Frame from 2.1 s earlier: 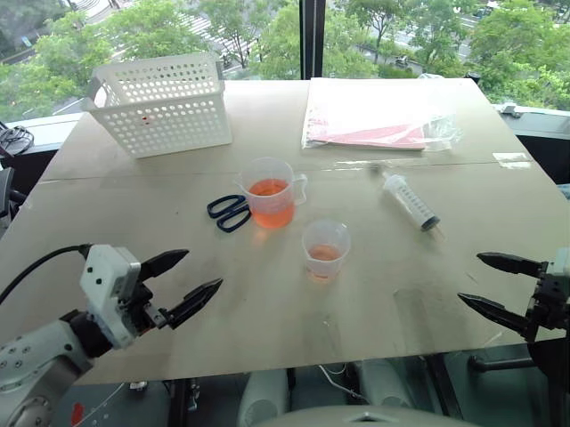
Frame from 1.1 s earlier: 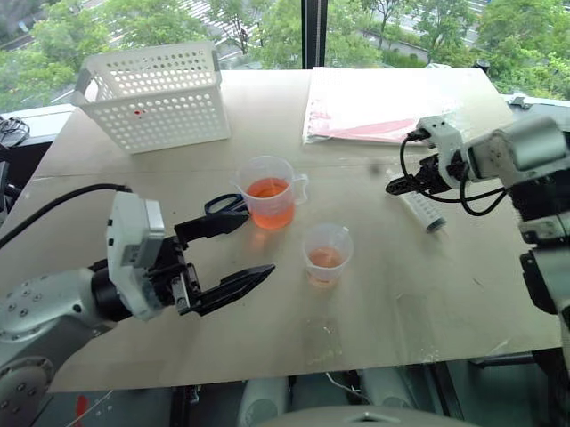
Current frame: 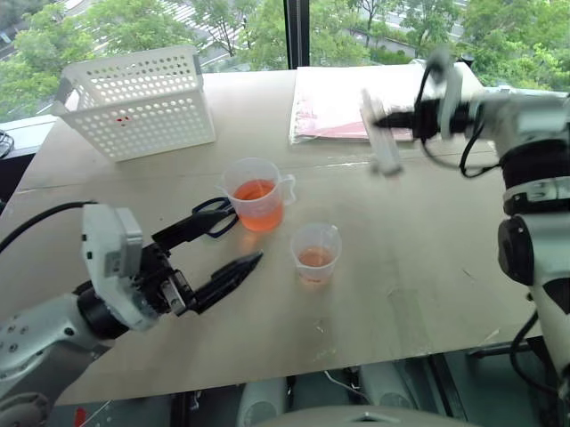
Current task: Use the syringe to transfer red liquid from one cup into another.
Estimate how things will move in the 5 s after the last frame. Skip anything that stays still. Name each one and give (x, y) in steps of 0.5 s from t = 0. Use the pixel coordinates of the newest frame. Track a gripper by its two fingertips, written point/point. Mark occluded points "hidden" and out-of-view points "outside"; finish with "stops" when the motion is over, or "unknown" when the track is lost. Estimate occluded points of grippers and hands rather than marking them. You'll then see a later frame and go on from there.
clear plastic syringe: (379, 134) (284, 88) (244, 149) (239, 160) (236, 163) (238, 161) (241, 160) (237, 157) (229, 143) (245, 104) (309, 106)
left gripper: (231, 211)/(263, 253) (155, 178)/(203, 206) (109, 125)/(163, 151) (169, 100)/(209, 132) (196, 94)/(225, 121) (228, 111)/(233, 116) (229, 107)/(234, 112) (208, 101)/(221, 111) (171, 110)/(201, 131) (196, 188)/(224, 223) (238, 219)/(256, 267)
right gripper: (378, 120)/(371, 125) (298, 57)/(274, 67) (251, 130)/(232, 147) (244, 140)/(227, 159) (240, 142)/(222, 162) (246, 142)/(228, 160) (248, 144)/(231, 161) (245, 147)/(228, 164) (240, 138)/(221, 155) (257, 95)/(235, 112) (327, 97)/(301, 117)

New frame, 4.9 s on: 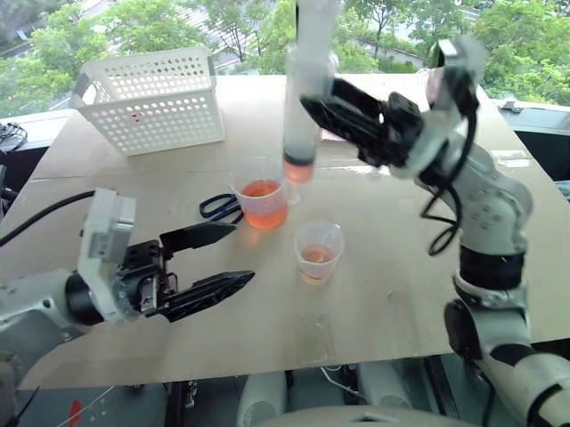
clear plastic syringe: (307, 87) (315, 181) (311, 208) (310, 209) (310, 209) (311, 205) (311, 210) (317, 201) (328, 179) (362, 183) (404, 199)
left gripper: (237, 226)/(256, 273) (242, 193)/(260, 243) (271, 133)/(293, 178) (285, 134)/(302, 172) (296, 137)/(305, 168) (314, 143)/(318, 155) (314, 157)/(317, 164) (305, 164)/(310, 178) (276, 173)/(290, 205) (255, 200)/(278, 244) (248, 227)/(277, 270)
right gripper: (326, 78)/(299, 98) (329, 171)/(309, 192) (322, 197)/(305, 217) (321, 197)/(303, 218) (320, 196)/(302, 217) (321, 194)/(304, 214) (320, 195)/(303, 216) (326, 183)/(309, 205) (340, 160)/(321, 181) (365, 166)/(351, 180) (399, 184)/(391, 192)

